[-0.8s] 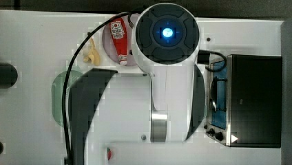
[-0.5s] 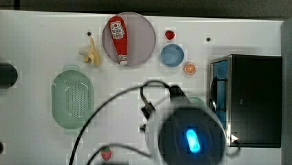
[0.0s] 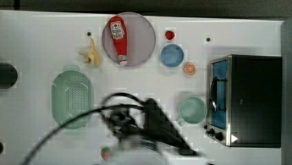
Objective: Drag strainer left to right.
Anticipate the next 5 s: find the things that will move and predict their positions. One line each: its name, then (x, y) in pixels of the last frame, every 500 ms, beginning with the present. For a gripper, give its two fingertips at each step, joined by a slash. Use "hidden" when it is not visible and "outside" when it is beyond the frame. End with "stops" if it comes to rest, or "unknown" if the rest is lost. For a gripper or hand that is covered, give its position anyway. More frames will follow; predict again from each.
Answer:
green oval strainer: (73, 99) (73, 99) (73, 99) (73, 99) (73, 99) (73, 98) (74, 98) (80, 98) (93, 97) (110, 95) (123, 96)
gripper: (152, 144)/(129, 113) (72, 122)/(56, 98) (46, 127)/(38, 105) (55, 114)/(52, 93) (74, 110)/(74, 92) (84, 108)/(84, 90) (84, 107)/(85, 89) (93, 108)/(94, 90) (105, 106)/(106, 88) (124, 104)/(126, 86) (135, 105)/(136, 87)

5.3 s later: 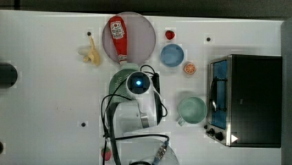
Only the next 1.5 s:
green oval strainer: (129, 98) (144, 96) (159, 98) (162, 99)
gripper: (144, 107)/(143, 88) (158, 105)/(157, 87) (169, 109)/(171, 91) (170, 110)/(168, 91)

